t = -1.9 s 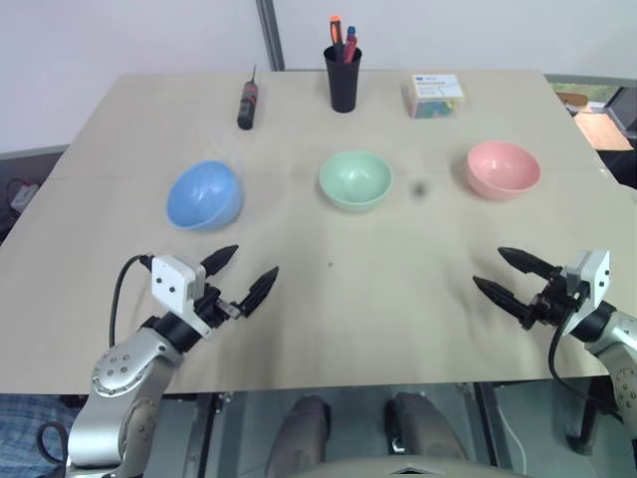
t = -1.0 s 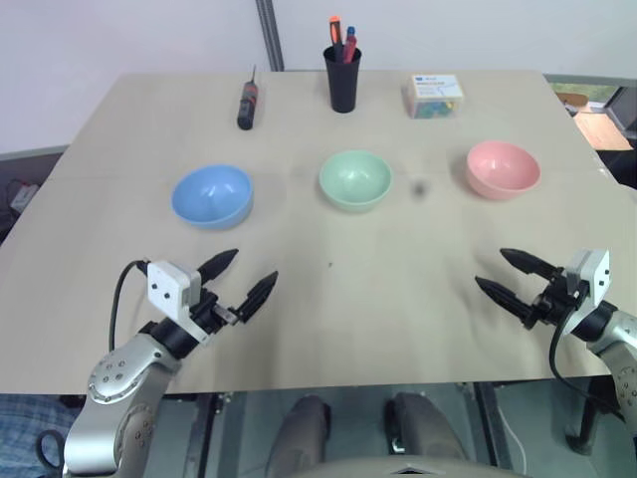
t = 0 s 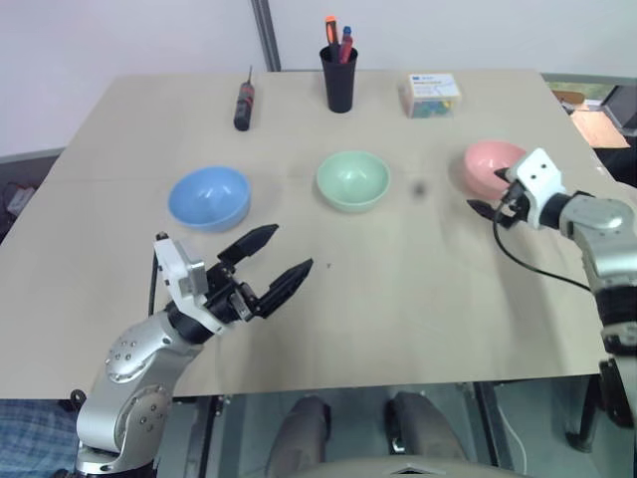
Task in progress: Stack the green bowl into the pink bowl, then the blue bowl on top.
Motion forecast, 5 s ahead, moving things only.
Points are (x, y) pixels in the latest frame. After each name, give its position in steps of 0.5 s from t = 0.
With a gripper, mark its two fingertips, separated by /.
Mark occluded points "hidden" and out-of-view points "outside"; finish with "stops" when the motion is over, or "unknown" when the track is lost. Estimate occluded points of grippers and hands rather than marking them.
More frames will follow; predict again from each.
pink bowl: (498, 170) (476, 167) (454, 163) (412, 195) (376, 244) (361, 263) (357, 263) (360, 268) (363, 282) (357, 285) (357, 285)
green bowl: (355, 180) (355, 180) (355, 180) (357, 180) (359, 180) (360, 180) (355, 180) (354, 175) (350, 172) (346, 155) (362, 236)
left gripper: (279, 225)/(313, 259) (280, 228)/(314, 263) (280, 231)/(316, 267) (278, 233)/(313, 268) (278, 234)/(312, 269) (276, 233)/(310, 267) (269, 230)/(304, 260) (263, 231)/(299, 259) (258, 227)/(296, 254) (260, 222)/(298, 252) (268, 212)/(303, 246)
right gripper: (494, 172)/(467, 200) (471, 177)/(450, 198) (448, 181)/(432, 196) (410, 208)/(401, 236) (372, 239)/(374, 289) (367, 177)/(360, 232) (346, 162)/(337, 208) (343, 183)/(335, 222) (345, 196)/(338, 210) (350, 182)/(339, 199) (370, 266)/(364, 285)

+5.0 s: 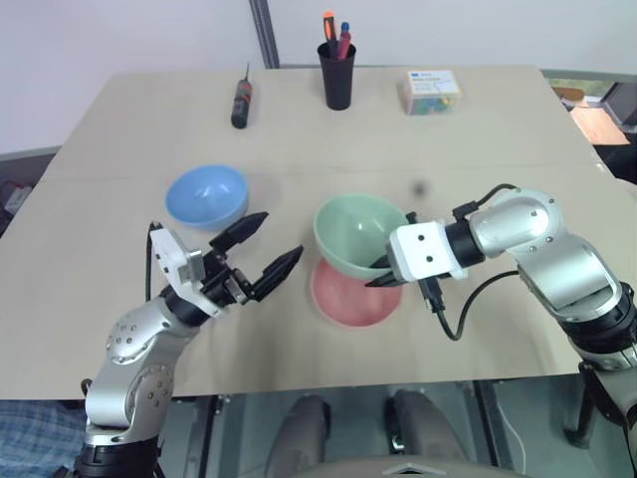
green bowl: (362, 236) (365, 275) (363, 279) stops
blue bowl: (207, 197) (210, 197) (210, 197) (210, 197) (210, 197) (201, 197) (242, 176) (308, 172) (341, 212) (367, 245) (366, 257)
left gripper: (268, 212)/(303, 246) (272, 205)/(305, 239) (248, 197)/(285, 225) (222, 185)/(262, 213) (211, 197)/(250, 221) (222, 207)/(242, 217) (267, 197)/(278, 202) (321, 202)/(334, 210) (341, 243)/(354, 256) (357, 276)/(370, 293) (320, 264)/(334, 283)
right gripper: (370, 266)/(364, 285) (351, 233)/(354, 295) (438, 187)/(427, 247) (467, 170)/(451, 227) (470, 164)/(450, 221) (470, 164)/(451, 221) (471, 166)/(451, 222) (471, 170)/(451, 226) (471, 176)/(450, 231) (471, 180)/(450, 235) (480, 198)/(463, 251)

